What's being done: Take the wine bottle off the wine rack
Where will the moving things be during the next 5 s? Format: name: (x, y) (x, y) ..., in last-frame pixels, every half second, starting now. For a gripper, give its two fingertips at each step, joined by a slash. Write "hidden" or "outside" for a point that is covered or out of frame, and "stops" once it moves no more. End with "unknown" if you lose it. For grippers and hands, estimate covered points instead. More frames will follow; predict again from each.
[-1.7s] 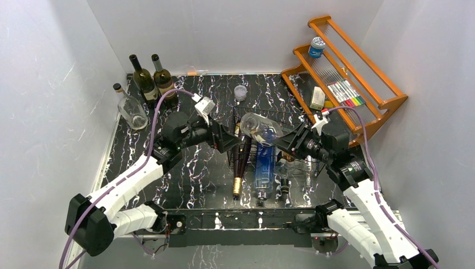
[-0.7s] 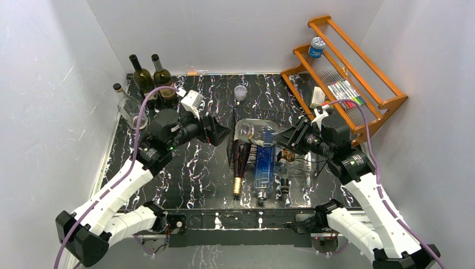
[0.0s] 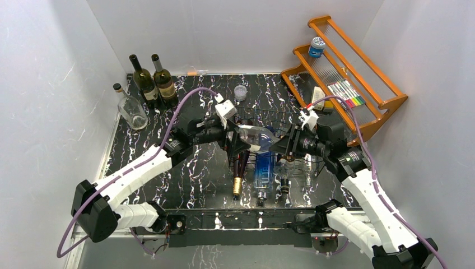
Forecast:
clear bottle with white label: (258, 140) (256, 143) (255, 145) (254, 143) (251, 138) (247, 132) (232, 125) (216, 127) (210, 137) (211, 146) (208, 146)
robot's left gripper: (239, 129)/(251, 145) (242, 130)/(253, 147) (235, 130)/(249, 143) (222, 121)/(240, 130) (220, 121)/(239, 130) (213, 117)/(234, 126) (199, 118)/(221, 128) (193, 136)/(214, 147) (206, 143)/(219, 163) (208, 137)/(220, 155) (209, 135)/(216, 144)
robot's right gripper: (270, 148)/(276, 149) (268, 164)/(273, 164) (265, 168)/(268, 170) (264, 162)/(267, 166) (264, 157)/(266, 162) (259, 144)/(262, 148) (244, 129)/(248, 135) (220, 134)/(226, 138) (214, 146)/(221, 147) (211, 147)/(219, 148) (202, 140)/(213, 142)

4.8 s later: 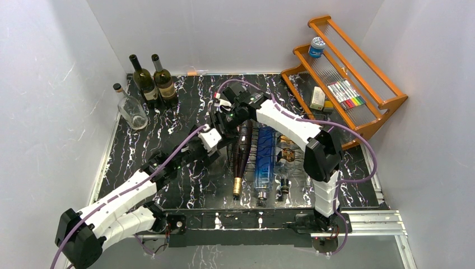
clear bottle with white label: (210, 146) (205, 146) (200, 146) (182, 140) (166, 120) (160, 113) (157, 111) stops
robot's left gripper: (208, 135)/(219, 151) (208, 135)/(215, 143) (206, 134)/(212, 140) (197, 131)/(205, 134) (164, 115)/(172, 114) (150, 97)/(157, 95) (146, 90)/(153, 89) (143, 90)/(150, 89) (134, 88)/(155, 81) (141, 99)/(164, 93) (177, 108)/(199, 112)
robot's right gripper: (207, 146)/(217, 148) (201, 138)/(212, 142) (202, 128)/(215, 132) (249, 107)/(262, 110) (265, 129)/(282, 129) (266, 135)/(283, 135) (266, 137)/(284, 138) (266, 138)/(283, 139) (267, 140)/(285, 141) (269, 143)/(289, 143) (261, 138)/(280, 140)

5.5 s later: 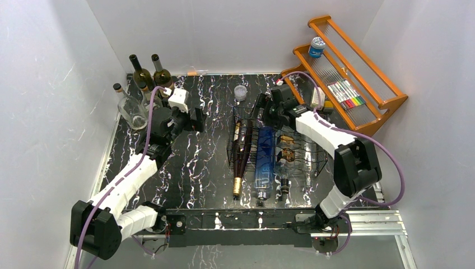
clear bottle with black and gold label: (285, 160) (284, 151) (279, 141) (278, 140) (278, 140) (278, 140) (278, 140) (278, 140) (280, 142) (281, 154) (284, 160)
black wire wine rack: (277, 144) (275, 137) (271, 126) stops
dark red bottle with gold foil: (242, 155) (241, 147) (237, 134) stops
blue glass bottle: (264, 162) (263, 154) (257, 143) stops
slim clear bottle: (308, 157) (307, 150) (302, 139) stops
robot's right gripper: (250, 117)/(267, 124) (243, 112)/(261, 118) (241, 100)/(258, 105) (257, 99)/(276, 100) (264, 155)/(283, 155) (271, 168)/(290, 168) (268, 163)/(283, 164) (273, 163)/(281, 164) (276, 170)/(284, 171) (279, 187)/(286, 188) (288, 192)/(296, 193)

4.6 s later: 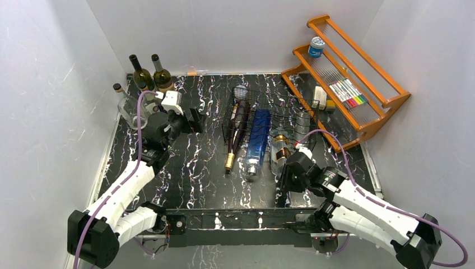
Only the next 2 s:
clear bottle with black and gold label: (281, 154) (284, 161) (288, 169) stops
robot's left gripper: (185, 112)/(206, 114) (188, 113)/(209, 116) (226, 124)/(241, 139) (277, 164)/(277, 190) (290, 165)/(296, 190)
robot's right gripper: (278, 185)/(285, 186) (286, 192)/(294, 193) (298, 190)/(306, 191) (298, 183)/(306, 183) (298, 183)/(307, 183)

